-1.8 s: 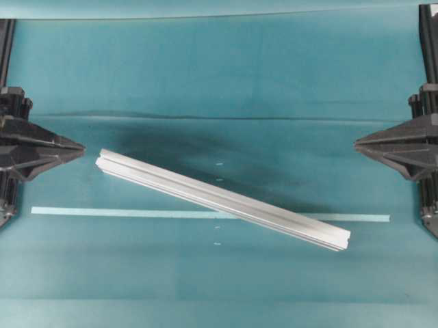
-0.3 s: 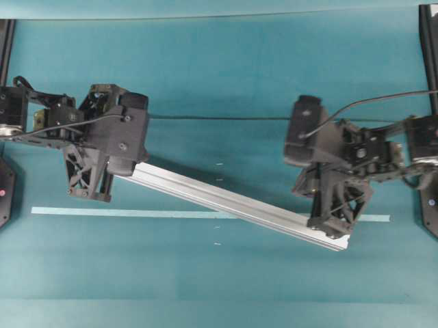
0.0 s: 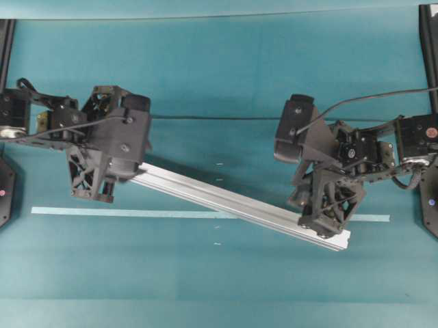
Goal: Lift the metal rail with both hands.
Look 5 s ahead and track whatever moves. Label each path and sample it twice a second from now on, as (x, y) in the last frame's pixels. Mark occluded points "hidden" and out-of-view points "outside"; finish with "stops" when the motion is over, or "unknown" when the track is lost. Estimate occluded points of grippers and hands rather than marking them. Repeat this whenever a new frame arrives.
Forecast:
silver metal rail: (223, 200) (223, 200) (223, 200) (223, 200) (223, 200) (223, 200) (223, 199) (223, 199) (222, 198) (223, 192) (225, 180)
robot's left gripper: (148, 158) (155, 166) (157, 173) (154, 176) (152, 174) (153, 176) (154, 176) (155, 176) (155, 176) (150, 172) (148, 157)
robot's right gripper: (295, 192) (300, 206) (295, 213) (293, 222) (296, 223) (292, 224) (292, 224) (293, 225) (292, 225) (293, 219) (307, 203)

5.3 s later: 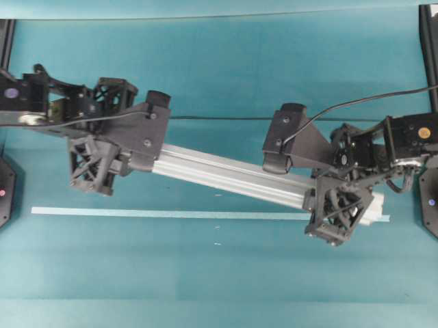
silver metal rail: (225, 174) (223, 160) (221, 146) (219, 133) (218, 131) (217, 142) (216, 155) (216, 169) (217, 182) (217, 189) (218, 193)
robot's left gripper: (143, 151) (130, 163) (121, 154) (103, 134) (101, 130) (101, 131) (114, 154) (132, 166) (140, 179) (146, 183) (148, 187)
robot's right gripper: (310, 198) (313, 181) (330, 162) (355, 130) (353, 130) (352, 133) (329, 150) (311, 169) (303, 184) (296, 195) (293, 199)

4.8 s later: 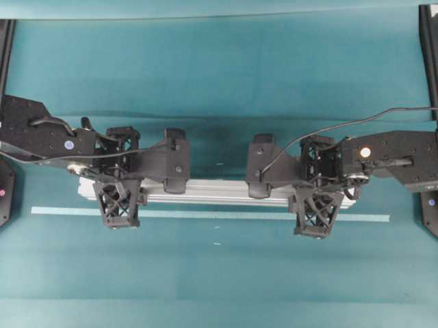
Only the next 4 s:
robot's left gripper: (147, 186) (150, 188) (151, 191) (154, 195) (152, 196) (153, 196) (151, 195) (129, 178) (91, 152)
robot's right gripper: (293, 198) (293, 202) (291, 204) (292, 205) (291, 205) (287, 207) (284, 205) (279, 166) (311, 146)

